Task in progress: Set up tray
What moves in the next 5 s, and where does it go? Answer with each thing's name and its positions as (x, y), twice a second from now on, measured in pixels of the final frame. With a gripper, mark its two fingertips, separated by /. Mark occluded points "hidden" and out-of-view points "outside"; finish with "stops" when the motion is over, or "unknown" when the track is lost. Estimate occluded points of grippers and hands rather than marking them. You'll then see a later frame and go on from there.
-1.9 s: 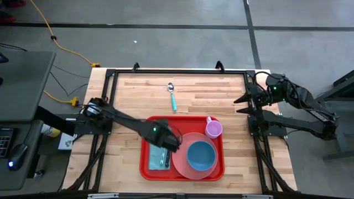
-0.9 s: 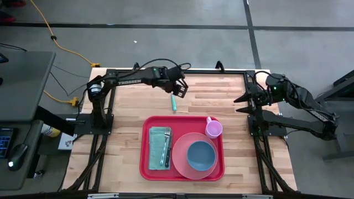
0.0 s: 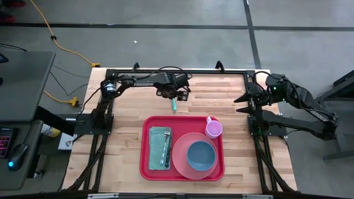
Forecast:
spoon with teal handle: (173, 97) (173, 97) (173, 97) (174, 96) (176, 95) (175, 83) (164, 67) (152, 65) (138, 96) (140, 119) (150, 131)
robot's left gripper: (171, 97)/(179, 98) (171, 100)/(179, 102) (171, 103)/(179, 105) (171, 105)/(174, 106) (171, 105)/(173, 105) (172, 90)/(174, 91) (162, 73)/(163, 74) (150, 73)/(152, 74) (133, 105)/(135, 105) (137, 125)/(139, 126) (153, 141)/(154, 141)

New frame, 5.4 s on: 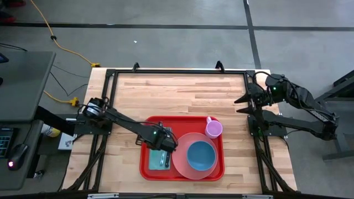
spoon with teal handle: (157, 138) (157, 144) stops
robot's left gripper: (155, 146)/(157, 146) (152, 152)/(154, 152) (155, 155)/(156, 155) (155, 152)/(156, 152) (158, 154)/(159, 154) (154, 152)/(159, 154) (153, 149)/(159, 150) (169, 131)/(172, 132) (154, 109)/(157, 110) (138, 102)/(140, 103) (137, 108)/(138, 110)
robot's right gripper: (235, 111)/(234, 103) (235, 111)/(234, 103) (235, 111)/(234, 103) (236, 112)/(234, 104) (236, 112)/(234, 105) (236, 112)/(234, 105) (236, 112)/(234, 104) (235, 111)/(234, 104) (233, 108)/(231, 101) (215, 105)/(213, 99) (190, 111)/(191, 105)

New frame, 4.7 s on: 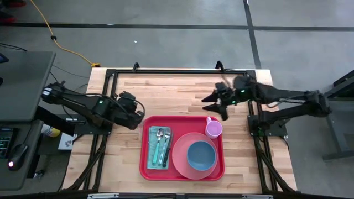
robot's left gripper: (136, 103)/(138, 104) (135, 110)/(136, 111) (132, 107)/(133, 109) stops
robot's right gripper: (204, 108)/(203, 101) (187, 110)/(188, 104) (178, 120)/(180, 117) (177, 128)/(177, 127) (175, 134)/(175, 134) (174, 135)/(174, 135) (174, 136)/(174, 136) (173, 135)/(173, 134) (172, 136)/(172, 136) (168, 136)/(168, 136) (164, 136)/(164, 136)

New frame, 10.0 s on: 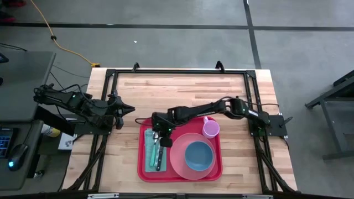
robot's right gripper: (160, 137)/(160, 137) (158, 137)/(158, 137) (159, 135)/(159, 135) (158, 135)/(158, 135) (157, 135)/(157, 135) (159, 134)/(159, 134) (164, 131)/(164, 131) (162, 128)/(162, 128) (159, 130)/(159, 130) (163, 128)/(163, 128) (163, 130)/(163, 130)

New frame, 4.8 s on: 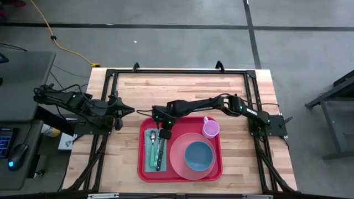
robot's right gripper: (163, 129)/(163, 129) (165, 131)/(165, 131) (160, 132)/(160, 132) (156, 133)/(156, 133) (162, 144)/(162, 144) (162, 154)/(162, 154) (160, 166)/(160, 166) (160, 168)/(160, 168) (162, 167)/(162, 167) (164, 148)/(164, 148) (163, 134)/(163, 134)

